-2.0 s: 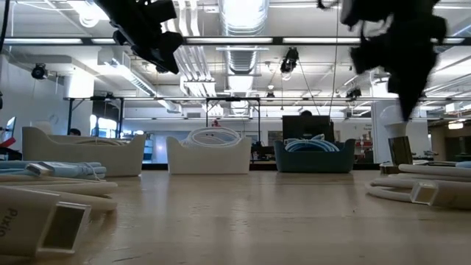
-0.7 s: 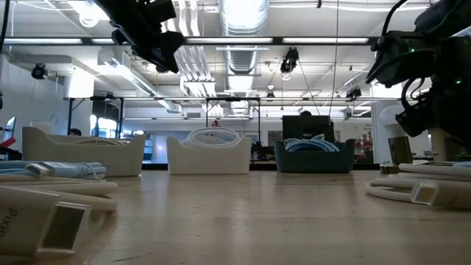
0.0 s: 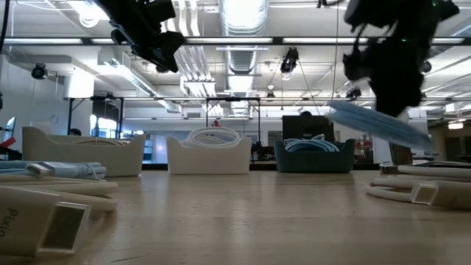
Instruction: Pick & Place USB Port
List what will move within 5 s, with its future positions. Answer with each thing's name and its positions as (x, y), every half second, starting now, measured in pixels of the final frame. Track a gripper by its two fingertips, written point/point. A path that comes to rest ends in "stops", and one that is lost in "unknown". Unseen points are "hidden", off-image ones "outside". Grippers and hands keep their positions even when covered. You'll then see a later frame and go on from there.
coiled blue cable: (380, 125) (324, 86) (315, 110) (314, 138) (308, 137) (308, 144) stops
coiled blue cable: (46, 172) (46, 172) (46, 172) (46, 172) (46, 172) (46, 172) (46, 172) (46, 172) (44, 169) (53, 169) (88, 161)
robot's left gripper: (165, 65)/(174, 68) (164, 64)/(173, 67) (164, 63)/(173, 67) (163, 63)/(172, 67) (163, 63)/(172, 67) (163, 63)/(172, 67) (174, 73)/(181, 75) (164, 98)/(161, 91) (93, 157)/(81, 155) (97, 175)/(89, 174) (113, 162)/(112, 161)
robot's right gripper: (378, 133)/(378, 133) (324, 68)/(325, 67) (327, 93)/(328, 92) (324, 123)/(326, 122) (312, 120)/(316, 115) (311, 121)/(317, 114) (285, 121)/(290, 118) (259, 120)/(264, 120) (251, 125)/(257, 124) stops

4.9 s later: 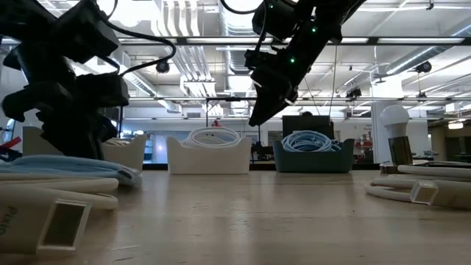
coiled blue cable: (68, 171) (143, 136) (163, 131) (169, 133) (184, 131) (199, 129) (222, 127) (251, 126) (291, 98) (304, 114) (311, 140)
robot's left gripper: (100, 171)/(99, 171) (161, 119)/(161, 119) (166, 111)/(166, 112) (171, 112)/(171, 112) (190, 97)/(190, 97) (192, 94)/(192, 94) stops
robot's right gripper: (251, 125)/(256, 124) (221, 105)/(228, 111) (198, 114)/(205, 117) (198, 91)/(204, 96) (207, 111)/(213, 111) (216, 119)/(217, 118) (224, 112)/(225, 112) (256, 113)/(257, 112) (297, 78)/(299, 78) (319, 116)/(321, 115) (316, 134)/(317, 133)

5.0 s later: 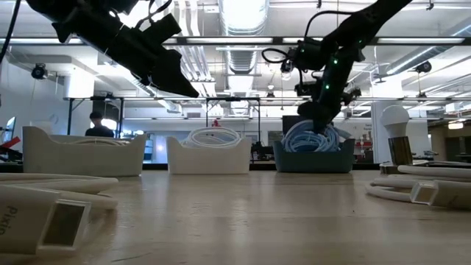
coiled white cable: (40, 205) (40, 205) (40, 205) (40, 205) (40, 205) (40, 205) (38, 205) (28, 206) (35, 194) (93, 141) (113, 104)
robot's left gripper: (190, 91)/(195, 93) (190, 91)/(195, 93) (190, 92)/(195, 93) (195, 94)/(198, 94) (180, 102)/(176, 94) (124, 108)/(111, 96) (94, 176)/(79, 166) (62, 184)/(38, 169) (35, 214)/(12, 209) (108, 142)/(108, 142) (131, 55)/(131, 55)
robot's right gripper: (316, 134)/(317, 133) (318, 135)/(320, 133) (316, 136)/(322, 131) (300, 121)/(307, 117) (285, 109)/(291, 106) stops

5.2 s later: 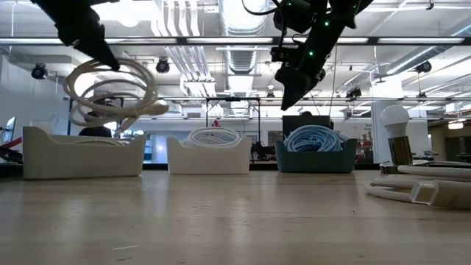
coiled white cable: (112, 94) (87, 104) (75, 114) (85, 113) (86, 116) (87, 118) (88, 120) (86, 126) (84, 132) (82, 135) (82, 135)
white plastic bin: (83, 155) (83, 155) (83, 155) (83, 155) (82, 155) (81, 155) (80, 155) (74, 156) (68, 156) stops
robot's left gripper: (120, 63)/(120, 64) (98, 75)/(98, 75) (89, 88)/(89, 88) (100, 86)/(100, 86) (101, 77)/(101, 78) (94, 98)/(94, 98) (108, 90)/(108, 90) (99, 105)/(99, 106) (100, 103)/(98, 109) (124, 81)/(125, 88) (164, 64)/(169, 68)
robot's right gripper: (283, 110)/(289, 106) (282, 109)/(288, 105) (281, 109)/(287, 105) (281, 109)/(287, 105) (281, 109)/(287, 105) (280, 108)/(286, 104) (280, 108)/(285, 104) (281, 111)/(287, 108) (282, 112)/(287, 108) (325, 116)/(326, 117) (431, 140)/(416, 147)

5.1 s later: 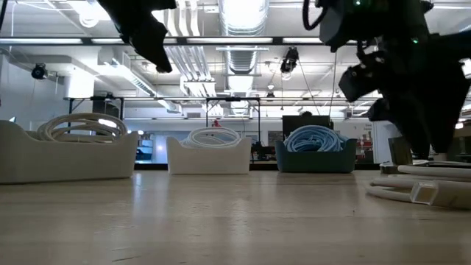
coiled white cable: (431, 186) (431, 186) (348, 151) (266, 116) (241, 91) (245, 102) (234, 91) (228, 83) (222, 86) (195, 79) (115, 78)
robot's left gripper: (164, 64)/(169, 69) (165, 64)/(169, 68) (165, 64)/(170, 68) (183, 60)/(190, 58) (196, 64)/(200, 54) (198, 65)/(202, 56) (200, 72)/(203, 62) (210, 61)/(213, 51) (210, 63)/(210, 62) (193, 64)/(194, 63) (113, 50)/(113, 49)
robot's right gripper: (442, 151)/(424, 157) (439, 198)/(422, 197) (377, 171)/(375, 171) (278, 101)/(279, 100) (250, 74)/(251, 72) (255, 83)/(256, 81) (249, 76)/(250, 75) (241, 66)/(242, 65) (241, 67)/(243, 65) (245, 78)/(249, 74) (248, 84)/(252, 79)

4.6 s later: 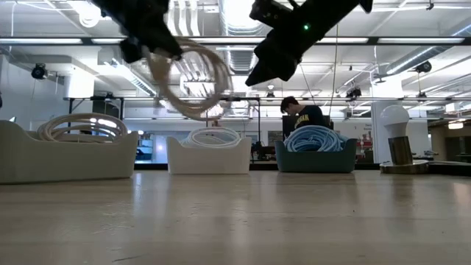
coiled white cable: (190, 78) (96, 77) (58, 94) (67, 100) (67, 96) (60, 97) (54, 99) (50, 108) (46, 116) (47, 120) (48, 124)
robot's left gripper: (183, 57)/(184, 56) (100, 48)/(101, 47) (60, 57)/(60, 56) (60, 82)/(60, 81) (67, 69)/(67, 68) (54, 69)/(53, 69) (46, 78)/(45, 78) (50, 89)/(47, 85) (65, 84)/(63, 83) (76, 90)/(75, 91) (112, 54)/(113, 54)
robot's right gripper: (247, 83)/(251, 78) (248, 84)/(252, 79) (248, 85)/(252, 79) (248, 85)/(252, 79) (248, 84)/(252, 79) (248, 84)/(252, 79) (248, 85)/(252, 79) (248, 84)/(252, 79) (248, 84)/(252, 79) (248, 84)/(251, 79) (274, 50)/(278, 48)

